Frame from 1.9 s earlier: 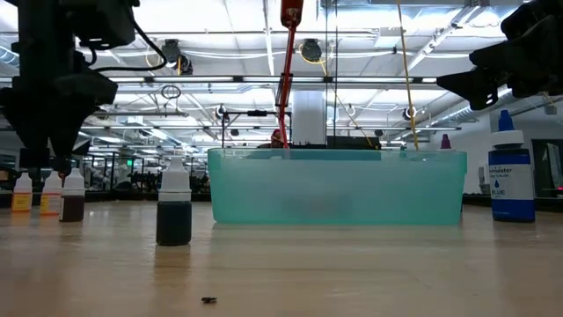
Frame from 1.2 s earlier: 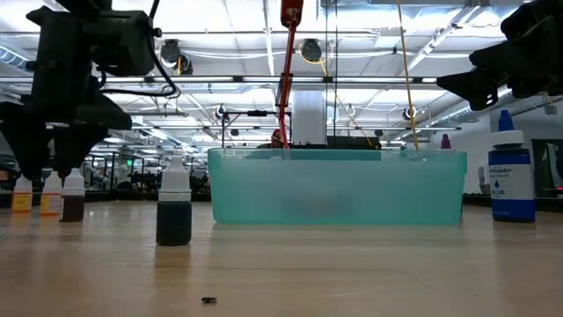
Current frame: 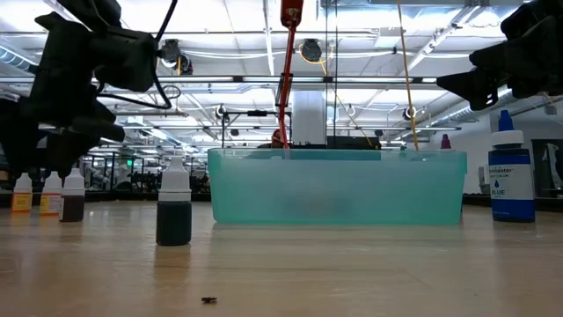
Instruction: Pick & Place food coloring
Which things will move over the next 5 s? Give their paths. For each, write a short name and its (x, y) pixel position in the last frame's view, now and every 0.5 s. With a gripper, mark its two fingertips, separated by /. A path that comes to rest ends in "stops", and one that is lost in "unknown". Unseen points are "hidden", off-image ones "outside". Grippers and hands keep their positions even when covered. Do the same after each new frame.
yellow food coloring bottle: (22, 193) (22, 193) (22, 193) (23, 193) (27, 193) hidden (239, 83) (266, 141) hidden hidden hidden
robot's left gripper: (10, 179)/(43, 189) (1, 186)/(32, 200) outside/(29, 201) (4, 189)/(25, 198) (18, 192)/(27, 196) (97, 170)/(101, 171) (239, 83)/(242, 80) (261, 154)/(262, 153) (252, 187)/(253, 187) (251, 193)/(253, 193) (238, 156)/(240, 154)

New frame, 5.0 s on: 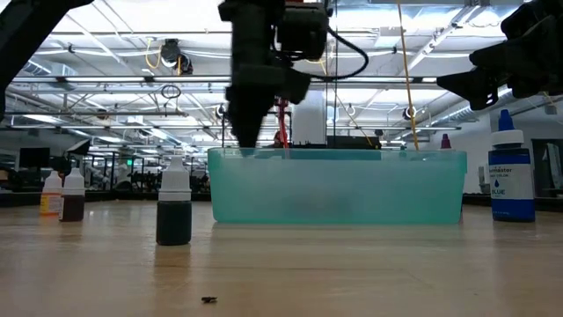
dark green food coloring bottle: hidden hidden hidden hidden hidden (211, 92) (243, 106) hidden hidden hidden hidden
robot's left gripper: (244, 158)/(247, 156) (195, 145)/(189, 144) (177, 189)/(170, 191) (176, 201)/(169, 203) (175, 202)/(172, 203) (191, 137)/(189, 136) (258, 95)/(257, 94) (255, 179)/(253, 180) (258, 197)/(254, 200) (239, 134)/(235, 131) (93, 144)/(107, 143)

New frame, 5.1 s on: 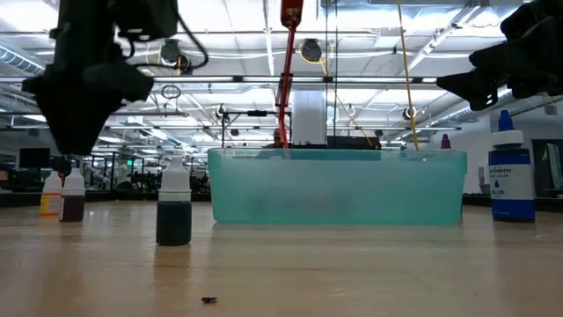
orange food coloring bottle: (52, 195) (52, 195) (52, 195) (51, 194) (50, 194) (231, 49) (290, 142) hidden hidden hidden hidden
robot's left gripper: (66, 157)/(81, 159) (46, 186)/(61, 189) (35, 200)/(50, 202) (43, 200)/(56, 203) (53, 200)/(55, 201) (241, 57)/(241, 52) (298, 140)/(296, 139) (298, 187)/(296, 188) (288, 189)/(286, 190) (288, 166)/(286, 168) (190, 127)/(191, 127)

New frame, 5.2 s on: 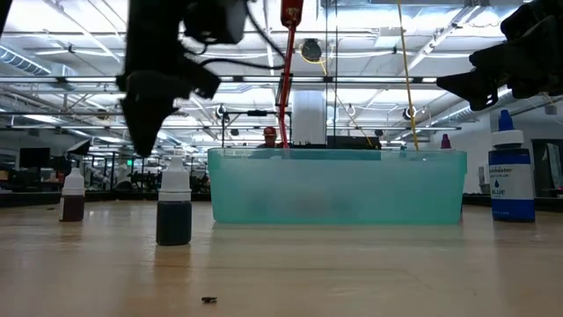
dark red food coloring bottle: (72, 196) (72, 196) (72, 196) (72, 196) (72, 196) (77, 195) (132, 153) (217, 99) (254, 110) (259, 158) (262, 195)
robot's left gripper: (139, 155)/(142, 160) (114, 193)/(120, 200) (90, 195)/(94, 201) (71, 197)/(73, 201) (76, 197)/(77, 200) (82, 197)/(82, 199) (119, 179)/(119, 180) (255, 63)/(258, 58) (277, 145)/(280, 144) (272, 195)/(275, 195) (278, 175)/(284, 174)

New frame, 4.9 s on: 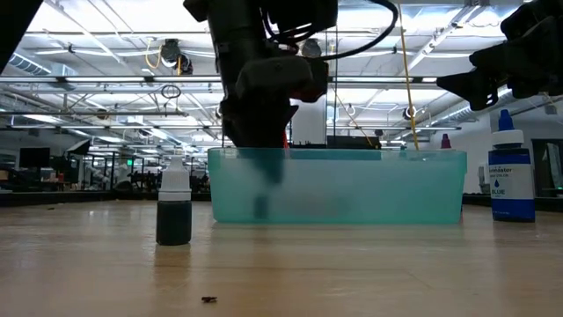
black food coloring bottle: hidden hidden hidden hidden hidden hidden hidden hidden (203, 32) (300, 95) (306, 187)
robot's left gripper: (276, 186)/(282, 185) (223, 93)/(223, 85) outside outside outside outside outside outside (211, 40)/(212, 30) (314, 88)/(317, 83) (309, 189)/(312, 189)

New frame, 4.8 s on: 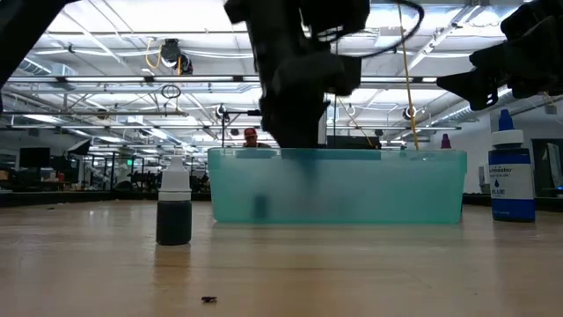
black food coloring bottle: (308, 178) (302, 192) (298, 195) stops
dark teal food coloring bottle: (174, 203) (174, 203) (174, 203) (174, 203) (174, 203) (174, 202) (119, 211) (2, 230) hidden (2, 226) hidden
robot's left gripper: (314, 173)/(317, 172) (306, 191)/(309, 190) (296, 201)/(301, 202) (308, 184)/(323, 181) (285, 89)/(295, 73) (224, 97)/(197, 78) (197, 185)/(183, 190) (164, 190)/(137, 195) (30, 93)/outside (114, 99)/(146, 84) (130, 57)/(213, 19)

